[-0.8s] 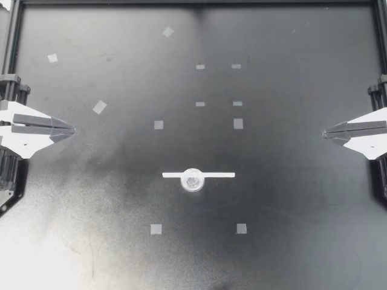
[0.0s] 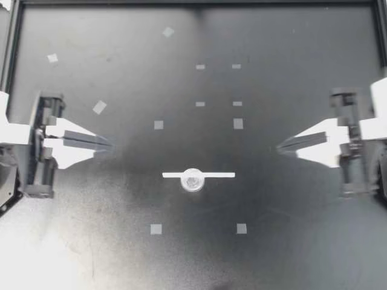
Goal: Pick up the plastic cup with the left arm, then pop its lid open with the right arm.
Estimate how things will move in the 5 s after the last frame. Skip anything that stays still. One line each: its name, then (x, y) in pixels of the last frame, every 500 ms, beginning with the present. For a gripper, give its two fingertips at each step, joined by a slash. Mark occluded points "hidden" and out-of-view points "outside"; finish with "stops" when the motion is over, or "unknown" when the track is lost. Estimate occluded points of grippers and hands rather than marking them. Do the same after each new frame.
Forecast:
clear plastic cup: (192, 180) (192, 180) (192, 180) (192, 180) (192, 180) (192, 180) (192, 181) (188, 175) (181, 164) (174, 154) (172, 153)
clear round plastic lid: (193, 179) (193, 179) (193, 179) (193, 179) (193, 179) (193, 179) (195, 181) (191, 174) (183, 163) (177, 153) (174, 150)
robot's left gripper: (105, 145)/(105, 146) (120, 138)/(119, 168) (136, 145)/(136, 173) (161, 155)/(161, 181) (170, 158)/(171, 185) (177, 157)/(178, 190) (185, 161)/(186, 194) (189, 168)/(190, 189) (191, 164)/(191, 179) (168, 145)/(168, 163) (168, 144)/(168, 162)
robot's right gripper: (283, 149)/(283, 149) (236, 161)/(236, 161) (213, 170)/(213, 170) (209, 174)/(209, 174) (204, 178)/(204, 178) (205, 180)/(205, 180) (206, 181)/(206, 181) (207, 181)/(207, 181) (225, 172)/(225, 172) (231, 157)/(227, 150) (208, 166)/(198, 162)

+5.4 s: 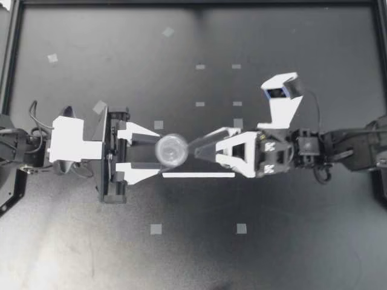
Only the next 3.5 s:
clear round plastic lid: (171, 149) (163, 234) (160, 268) stops
robot's right gripper: (209, 158)/(193, 152) (242, 148)/(226, 116) (231, 165)/(226, 123) (231, 167)/(226, 126) stops

